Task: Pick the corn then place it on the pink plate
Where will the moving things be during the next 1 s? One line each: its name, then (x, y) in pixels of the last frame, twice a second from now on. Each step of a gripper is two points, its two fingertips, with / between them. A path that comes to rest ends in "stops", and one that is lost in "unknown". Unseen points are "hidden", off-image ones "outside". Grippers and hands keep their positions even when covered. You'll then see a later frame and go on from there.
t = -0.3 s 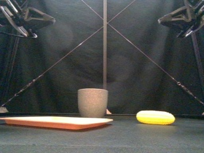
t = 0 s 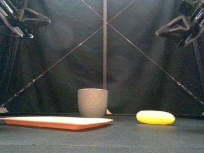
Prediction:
right gripper: (156, 33)/(157, 34) (160, 59)/(163, 61) (157, 79)/(157, 93)

